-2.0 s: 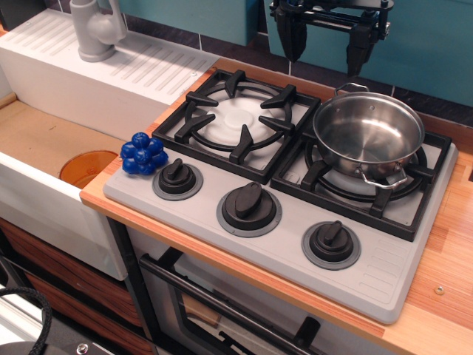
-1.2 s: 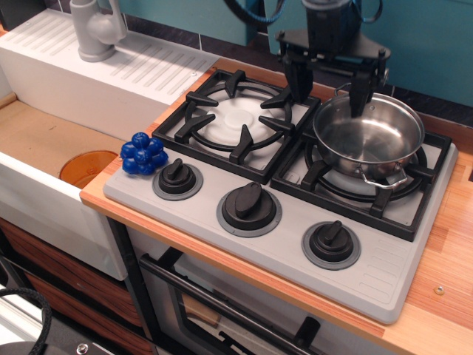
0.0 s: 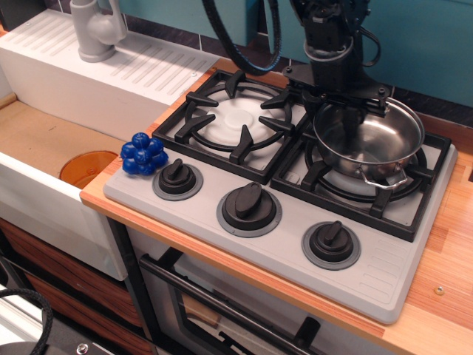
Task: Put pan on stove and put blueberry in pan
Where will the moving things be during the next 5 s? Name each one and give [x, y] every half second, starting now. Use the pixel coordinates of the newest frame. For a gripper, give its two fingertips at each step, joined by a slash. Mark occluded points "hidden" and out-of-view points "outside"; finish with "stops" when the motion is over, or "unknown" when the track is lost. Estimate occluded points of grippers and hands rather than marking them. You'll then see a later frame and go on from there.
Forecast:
silver metal pan: [368, 136] [367, 123] [365, 101] [366, 67] [298, 40] [260, 44] [224, 70] [225, 95] stops
black robot gripper: [311, 126]/[350, 138] [309, 113]/[326, 118] [303, 89]/[319, 92] [304, 51]/[319, 52] [244, 27]/[257, 31] [210, 37]/[222, 42] [178, 64]/[189, 71] [180, 70]/[201, 80] [171, 46]/[210, 64] [188, 43]/[227, 63] [179, 44]/[218, 64]

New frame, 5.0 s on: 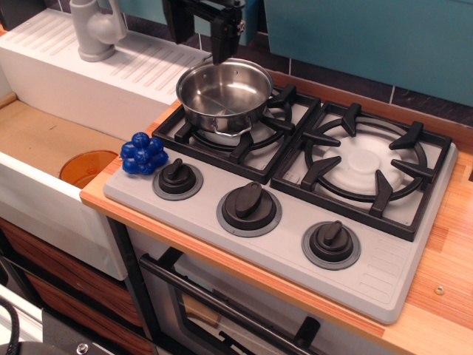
blue toy blueberry cluster: [143, 155] [143, 155] [143, 155] [143, 154] [141, 154] [142, 150] [130, 99] [154, 60] [208, 58] [230, 82] [236, 98]
black robot gripper: [179, 44]/[218, 64] [132, 65]/[175, 91] [114, 115]/[160, 144] [112, 145]/[157, 171] [115, 153]/[156, 176] [118, 153]/[154, 173] [104, 101]/[143, 122] [129, 63]/[170, 83] [182, 61]/[224, 81] [200, 68]/[244, 92] [196, 71]/[242, 98]

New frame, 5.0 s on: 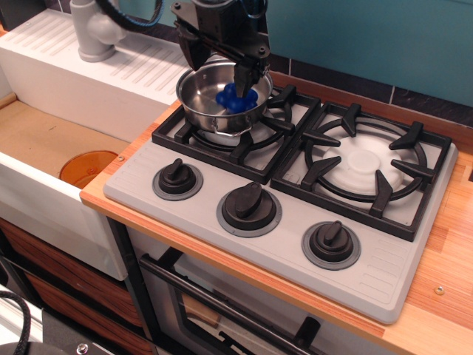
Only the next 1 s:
blue toy blueberry cluster: [236, 98] [226, 104] [228, 103]
black robot gripper: [196, 71]/[242, 98] [196, 61]/[243, 89] [194, 49]/[242, 77]

